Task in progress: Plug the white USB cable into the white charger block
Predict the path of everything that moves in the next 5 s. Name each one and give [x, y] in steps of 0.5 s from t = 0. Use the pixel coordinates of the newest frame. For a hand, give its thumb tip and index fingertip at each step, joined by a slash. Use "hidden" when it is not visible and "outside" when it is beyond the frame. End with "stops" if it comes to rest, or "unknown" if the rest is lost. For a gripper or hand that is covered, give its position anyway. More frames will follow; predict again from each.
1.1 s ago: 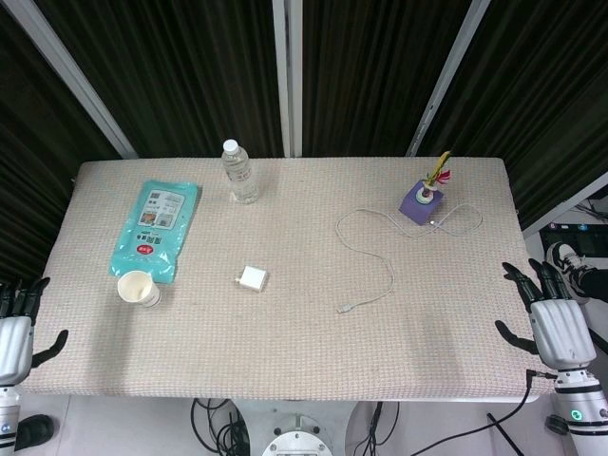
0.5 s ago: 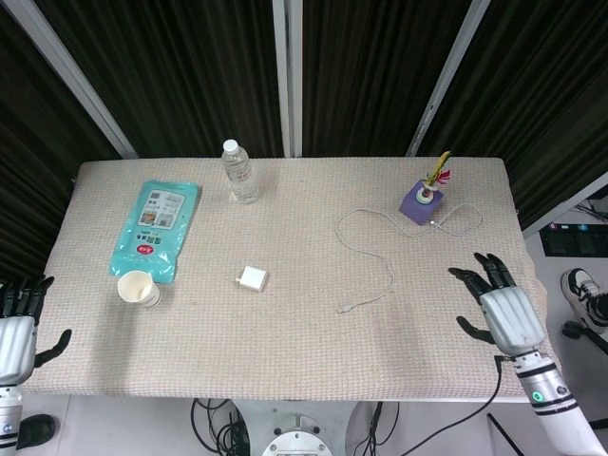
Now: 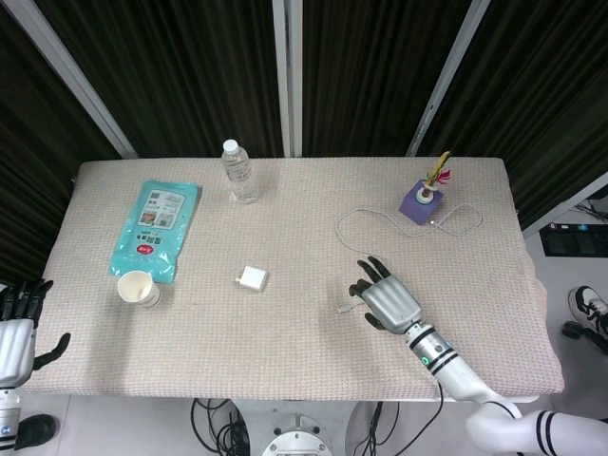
white USB cable: [397, 239] [397, 239] [397, 239] [397, 239] [397, 239] [399, 237] [406, 232] stops
left robot hand: [68, 334]/[51, 281] [71, 333]/[55, 279] [72, 332]/[57, 279] [72, 331]/[57, 278] [74, 331]/[59, 278] [104, 315]/[99, 263] [188, 294]/[201, 256] [234, 292]/[250, 261] [243, 289]/[257, 261] [245, 287]/[256, 263] [244, 283]/[251, 259]
right robot hand: [366, 314]/[351, 293] [352, 316]/[337, 298] [350, 313]/[336, 297] [349, 312]/[335, 296] [349, 312]/[337, 297] [359, 300]/[351, 288] [385, 273]/[380, 262] [395, 267]/[392, 256] [399, 267]/[395, 256] [402, 268]/[398, 257] [393, 271]/[389, 260]

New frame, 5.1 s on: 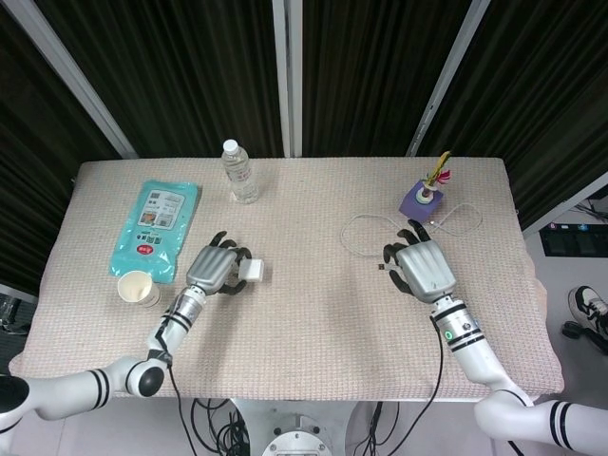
white charger block: [250, 270] [244, 261] [253, 259] [258, 260] [260, 261] [260, 261] [259, 262] [257, 263] [256, 264] stops
white USB cable: [407, 233] [393, 230] [381, 228] [378, 229] [377, 230] [376, 230] [375, 230] [375, 230] [374, 231] [372, 236] [371, 237]
left robot hand: [244, 282]/[250, 257] [241, 275]/[241, 248] [249, 274]/[250, 246] [254, 274]/[255, 247] [257, 276]/[258, 248] [257, 275]/[258, 248] [256, 275]/[257, 249] [254, 276]/[256, 249] [253, 276]/[255, 250] [232, 282]/[240, 248] [141, 280]/[142, 237]
right robot hand: [390, 272]/[387, 261] [334, 273]/[331, 263] [301, 266]/[297, 256] [291, 265]/[287, 255] [285, 265]/[280, 256] [283, 266]/[278, 256] [278, 266]/[274, 256] [283, 274]/[272, 242] [291, 283]/[272, 223] [344, 274]/[328, 213] [432, 290]/[431, 226]

